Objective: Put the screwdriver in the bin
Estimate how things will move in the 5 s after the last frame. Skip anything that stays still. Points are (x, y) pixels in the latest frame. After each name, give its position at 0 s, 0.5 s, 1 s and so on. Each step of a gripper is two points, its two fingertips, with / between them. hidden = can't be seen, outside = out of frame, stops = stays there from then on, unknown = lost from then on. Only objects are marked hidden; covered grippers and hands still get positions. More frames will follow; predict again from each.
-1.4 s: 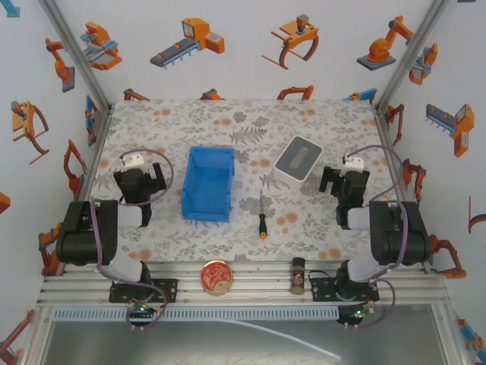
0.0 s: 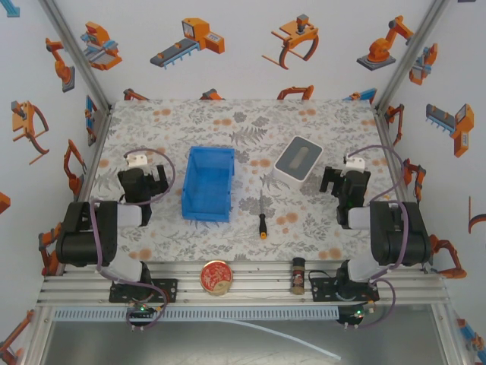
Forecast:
black and orange screwdriver: (262, 217) (262, 217) (262, 217) (262, 217) (262, 217) (262, 217) (262, 217) (262, 217) (261, 217) (262, 213) (261, 206)
left gripper: (121, 173)/(160, 166) (118, 167)/(160, 163) (115, 161)/(159, 159) (115, 157)/(160, 159) (116, 158)/(161, 162) (116, 158)/(161, 162) (116, 159)/(161, 163) (116, 160)/(161, 163) (116, 160)/(161, 164) stops
right gripper: (323, 191)/(361, 195) (315, 198)/(354, 201) (306, 204)/(347, 208) (287, 217)/(325, 218) (261, 229)/(290, 226) (253, 228)/(279, 225) (253, 230)/(277, 228) (253, 230)/(275, 228) (256, 230)/(269, 229) (258, 226)/(268, 225) (257, 220)/(268, 219)

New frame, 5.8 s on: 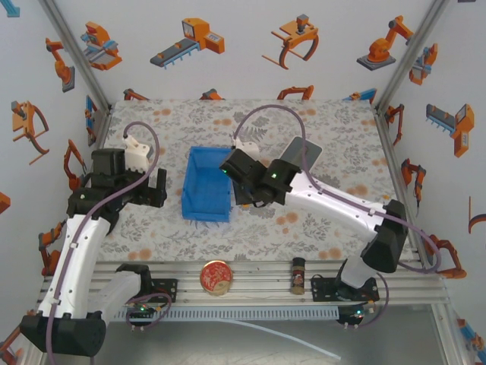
black and orange screwdriver: (244, 183) (218, 179) (209, 185) (203, 186) (204, 188) (208, 186) (207, 191) stops
right gripper: (240, 201)/(251, 199) (215, 196)/(226, 195) (206, 200)/(217, 198) (200, 199)/(211, 198) (201, 202)/(213, 200) (205, 199)/(216, 198) (204, 204)/(215, 202) (199, 205)/(217, 202) (195, 201)/(219, 197) (191, 188)/(217, 183) (205, 173)/(240, 165)

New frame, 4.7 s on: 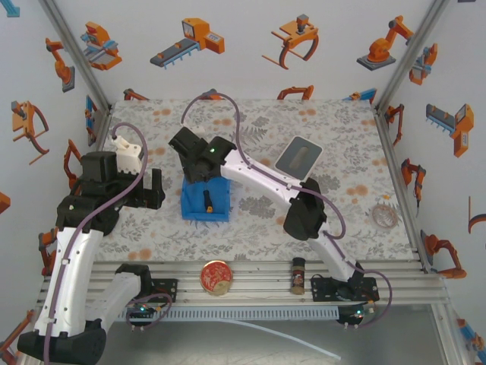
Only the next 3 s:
right gripper: (190, 182)/(217, 176) (216, 168)/(255, 158) (276, 189)/(320, 185) (310, 193)/(350, 201) (332, 194)/(369, 209) (330, 194)/(367, 206) (325, 197)/(363, 205)

